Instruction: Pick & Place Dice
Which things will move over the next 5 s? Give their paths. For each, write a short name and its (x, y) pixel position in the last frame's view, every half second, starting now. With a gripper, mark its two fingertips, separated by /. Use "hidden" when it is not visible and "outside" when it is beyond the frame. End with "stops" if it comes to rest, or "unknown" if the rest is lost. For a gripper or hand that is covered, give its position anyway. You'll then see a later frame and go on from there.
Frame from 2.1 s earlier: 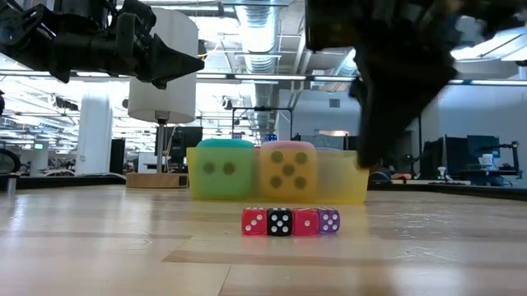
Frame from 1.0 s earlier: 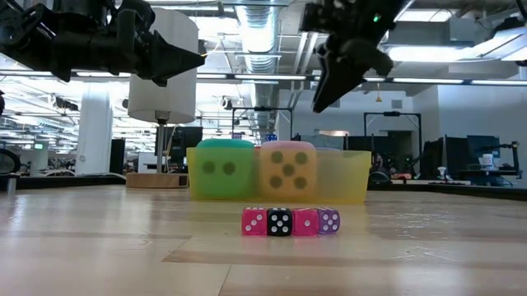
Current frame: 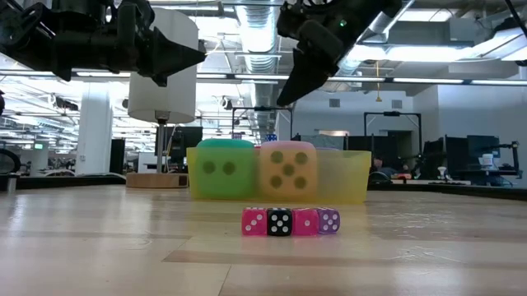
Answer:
robot's right gripper: (278, 104)/(278, 105) (279, 105)/(280, 106) (282, 108)/(283, 109) (283, 142)/(283, 142) (282, 142)/(282, 142) (281, 142)/(282, 142) (275, 130)/(276, 130) (290, 117)/(289, 118) (287, 88)/(288, 91) (282, 85)/(284, 89) (275, 76)/(275, 77)

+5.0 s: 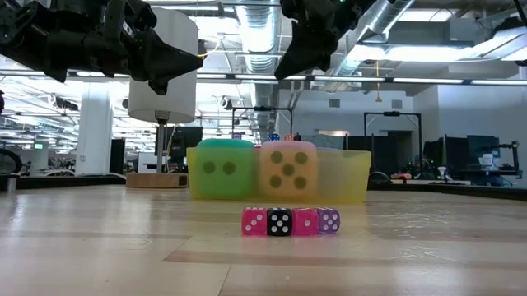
robot's left gripper: (201, 62)/(201, 62) (201, 62)/(201, 62) (201, 62)/(201, 62) (233, 78)/(233, 78) (254, 101)/(254, 101) (271, 121)/(271, 121) (271, 119)/(271, 119) (268, 124)/(268, 124) (267, 130)/(267, 130) stops
robot's right gripper: (275, 76)/(275, 77) (288, 91)/(288, 91) (299, 124)/(299, 124) (306, 95)/(306, 95) (305, 98)/(305, 98) (306, 100)/(306, 100) (306, 102)/(306, 102) (305, 102)/(305, 102) (304, 104)/(304, 104) (303, 119)/(303, 119) (303, 120)/(303, 120)

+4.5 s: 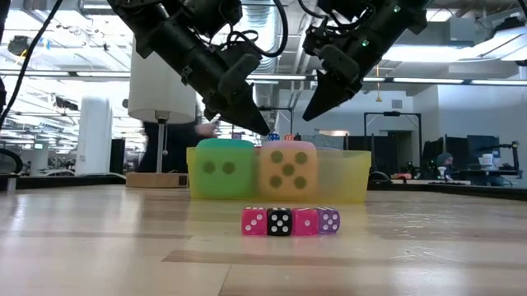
small orange die: (289, 138) (289, 138) (289, 138) (299, 139) stops
translucent yellow bin: (278, 175) (278, 175) (279, 175) (289, 175) stops
large teal die: (225, 169) (225, 169) (225, 169) (236, 169) stops
large pink die: (288, 170) (288, 170) (289, 170) (300, 170) stops
small dark purple die: (237, 136) (237, 136) (237, 136) (250, 138) stops
robot's left gripper: (266, 131)/(266, 131) (266, 132)/(266, 132) (271, 129)/(271, 129) (271, 118)/(271, 118) (271, 115)/(271, 115) (265, 89)/(265, 89) (216, 66)/(216, 66) (170, 54)/(170, 54) (148, 44)/(148, 44) (143, 34)/(143, 34) (145, 26)/(145, 26)
robot's right gripper: (303, 119)/(303, 119) (303, 120)/(303, 120) (303, 120)/(303, 120) (303, 119)/(303, 119) (305, 121)/(305, 121) (304, 120)/(304, 120) (303, 119)/(303, 119) (287, 94)/(287, 94) (263, 57)/(263, 57) (260, 9)/(260, 10) (284, 34)/(284, 34)

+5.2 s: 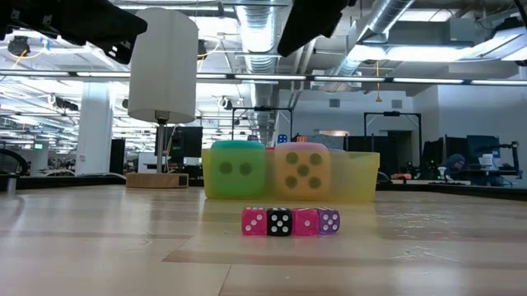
robot's right gripper: (281, 51)/(281, 51) (257, 39)/(257, 39) (261, 52)/(261, 53) (307, 98)/(300, 106) (309, 93)/(301, 102) (297, 98)/(293, 105) (256, 91)/(259, 101) (280, 105)/(281, 112) (284, 106)/(286, 113) (263, 106)/(269, 112) (260, 106)/(266, 113)

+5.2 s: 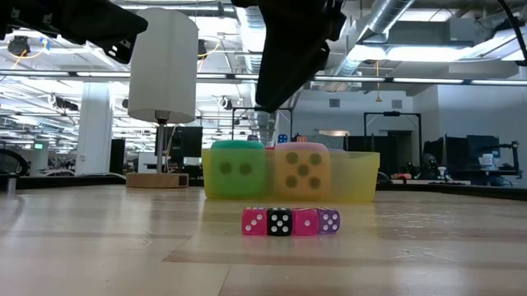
robot's left gripper: (145, 24)/(145, 24) (145, 24)/(145, 24) (145, 24)/(145, 24) (150, 7)/(150, 7) (150, 10)/(150, 10) stops
robot's right gripper: (259, 105)/(266, 112) (261, 103)/(266, 113) (259, 105)/(264, 114) (246, 103)/(252, 111) (303, 115)/(295, 124) (315, 158)/(302, 162) (320, 184)/(307, 187) (332, 218)/(315, 214) (330, 218)/(314, 214) (328, 242)/(314, 233) (333, 244)/(320, 236)

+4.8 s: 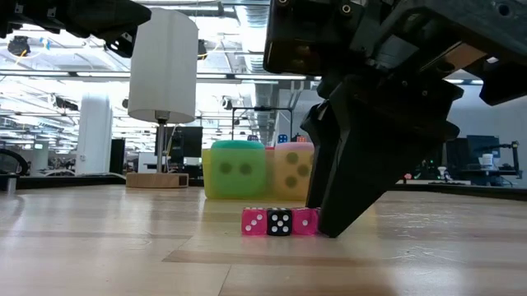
small purple die: (328, 221) hidden (333, 158) (335, 116) hidden hidden hidden hidden hidden hidden hidden
robot's right gripper: (333, 244)/(318, 235) (334, 244)/(326, 239) (346, 169)/(339, 169) (347, 123)/(342, 124) (337, 91)/(333, 92) (326, 73)/(325, 74) (336, 104)/(335, 105) (341, 137)/(341, 137) (339, 141)/(340, 141) (333, 135)/(335, 136) (293, 61)/(294, 68)

